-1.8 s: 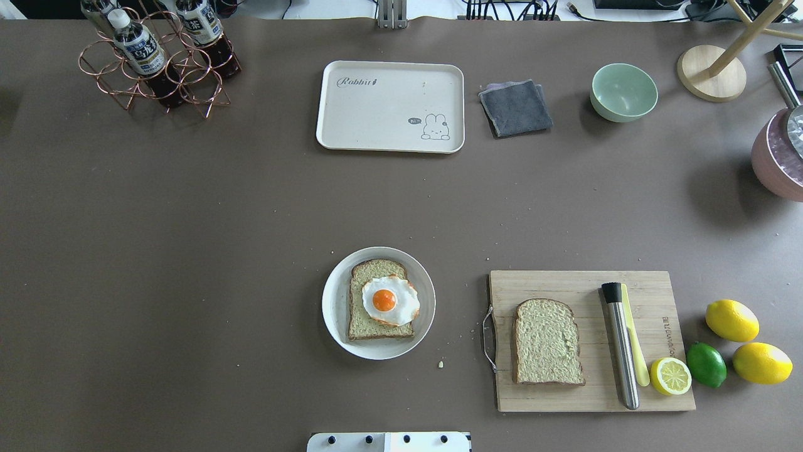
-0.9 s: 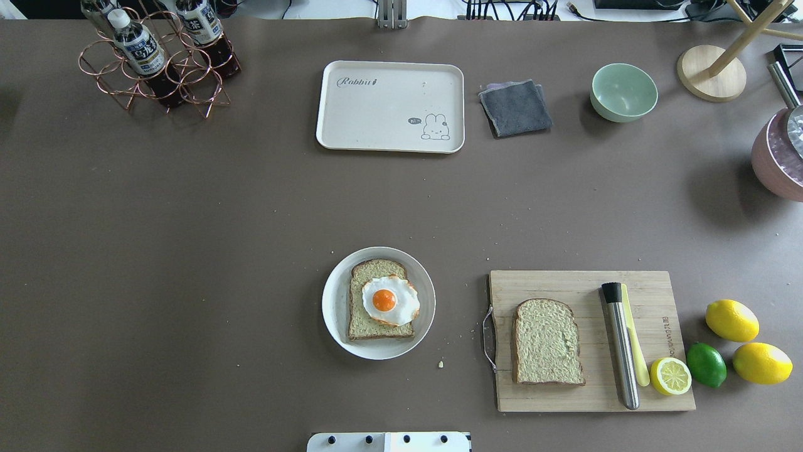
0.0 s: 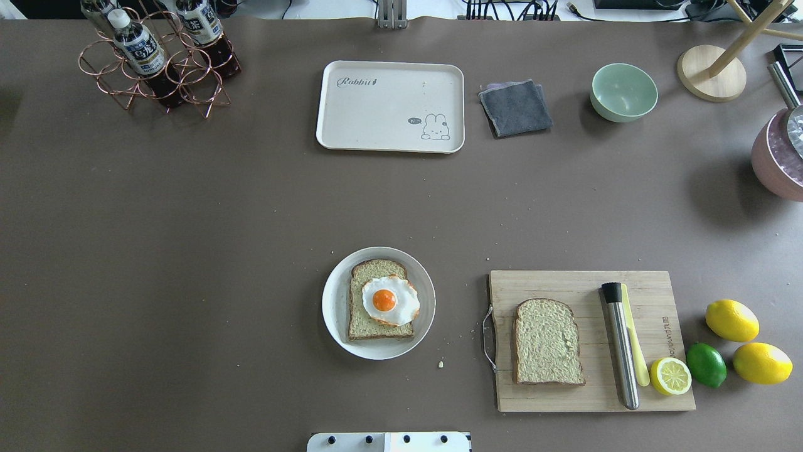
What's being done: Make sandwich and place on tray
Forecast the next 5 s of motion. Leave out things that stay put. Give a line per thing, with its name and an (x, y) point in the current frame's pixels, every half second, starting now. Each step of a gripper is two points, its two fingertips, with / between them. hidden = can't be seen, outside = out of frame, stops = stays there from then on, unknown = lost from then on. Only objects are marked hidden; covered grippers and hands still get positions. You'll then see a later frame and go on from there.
robot's right gripper: outside outside outside outside outside outside outside (752, 216)/outside (678, 237)/(726, 244) (619, 270)/(666, 278) (580, 308)/(627, 314)

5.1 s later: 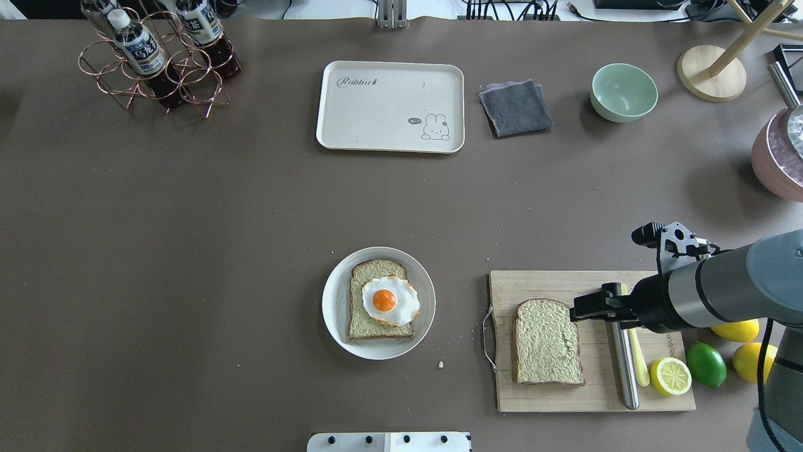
robot's right gripper: (572, 314)/(619, 320) (561, 333)/(606, 338) (550, 332)/(593, 337) (552, 333)/(589, 337) (557, 335)/(585, 338) (560, 335)/(581, 338) (561, 336)/(579, 338) (568, 337)/(571, 337) (567, 337)/(570, 337) (564, 337)/(567, 337) (560, 338)/(563, 338)

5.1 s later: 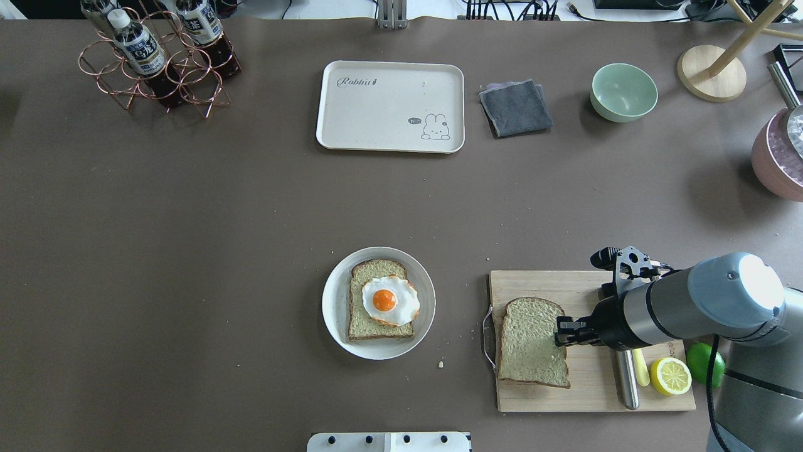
plain bread slice: (532, 343) (527, 342) (516, 334) (500, 326) (481, 320) (464, 314) (450, 309) (433, 305) (415, 299) (403, 295) (395, 292)
robot's right gripper: (559, 338)/(562, 339) (553, 338)/(556, 338) (542, 329)/(545, 329) (525, 322)/(528, 323) (504, 316)/(507, 316) (486, 309)/(489, 310) (476, 305)/(479, 306) (457, 301)/(460, 301) (443, 297)/(446, 297) (428, 291)/(431, 291) (420, 288)/(423, 288)

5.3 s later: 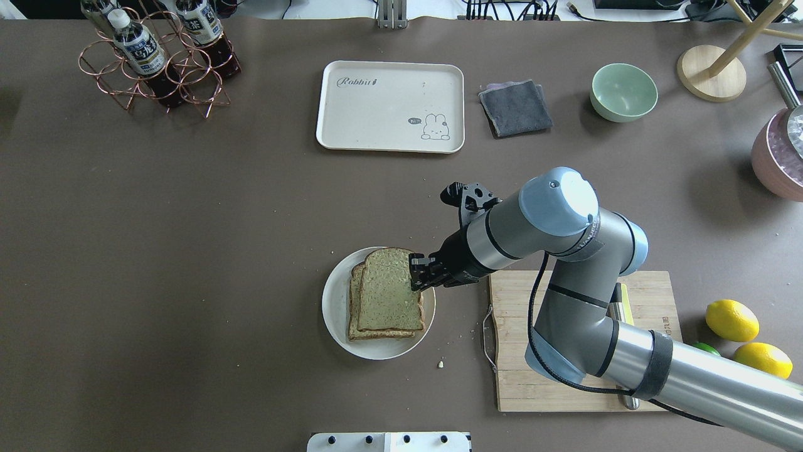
robot's left gripper: outside outside outside outside outside outside outside outside (38, 237)/(83, 238) (139, 258)/(185, 256) (202, 278)/(249, 277)
robot's right gripper: (418, 287)/(421, 287) (417, 288)/(419, 288) (414, 292)/(417, 292) (408, 296)/(411, 296) (403, 296)/(416, 297) (394, 289)/(434, 294) (417, 264)/(458, 272) (478, 219)/(518, 231) (543, 201)/(583, 211) (604, 200)/(643, 208) (659, 208)/(697, 212)

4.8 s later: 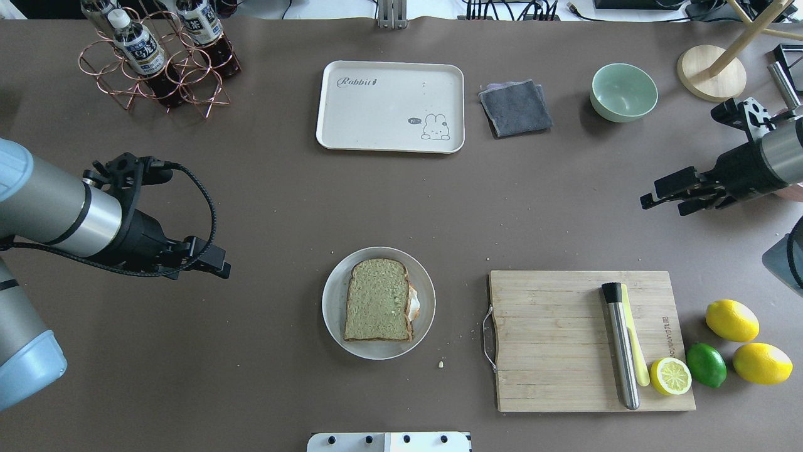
robot's left gripper: (179, 272)/(226, 271) (239, 287)/(285, 286) (277, 296)/(322, 293) (295, 304)/(339, 301) (306, 305)/(346, 302) (312, 306)/(345, 303) (313, 307)/(344, 303) (317, 307)/(342, 304) (322, 307)/(342, 304) (330, 306)/(334, 305) (331, 306)/(333, 306)
robot's right gripper: (638, 205)/(676, 210) (687, 214)/(726, 216) (721, 219)/(761, 220) (762, 230)/outside (784, 235)/outside stops

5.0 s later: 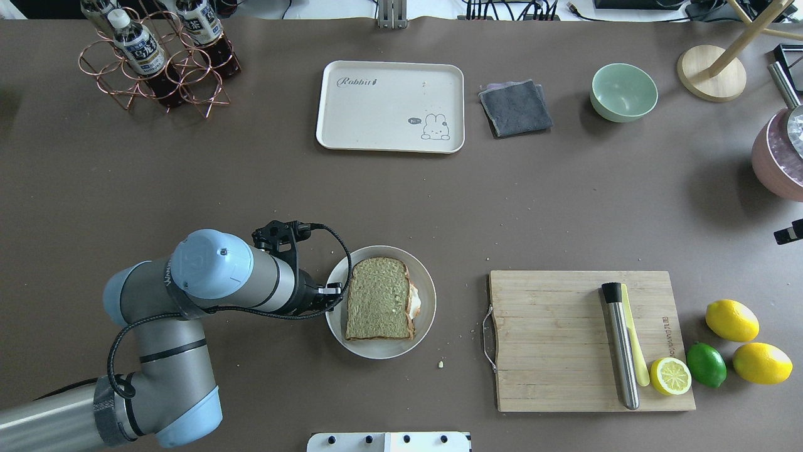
plain bread slice: (380, 299) (386, 295) (390, 290) (389, 274) (388, 222) (389, 157) (387, 109) (385, 91) stops
round white plate: (381, 301) (385, 298) (389, 294) (387, 278) (386, 226) (386, 163) (386, 115) (383, 96) (386, 95) (388, 98) (390, 100)
bread slice with egg topping: (383, 299) (388, 296) (392, 292) (391, 275) (390, 225) (390, 163) (388, 115) (387, 98) stops
fried egg: (393, 299) (398, 296) (402, 292) (401, 276) (399, 223) (399, 159) (397, 112) (394, 94) (397, 92) stops
robot's left gripper: (331, 306)/(332, 306) (335, 303)/(336, 302) (337, 298)/(339, 298) (337, 287)/(338, 286) (330, 240)/(331, 239) (335, 168)/(337, 168) (336, 116)/(338, 116) (337, 103)/(339, 102) (343, 104)/(344, 103) (346, 109)/(347, 108) (337, 107)/(348, 103)
robot's right gripper: (783, 238)/outside (783, 238)/outside (787, 239)/outside outside outside outside outside outside outside stops

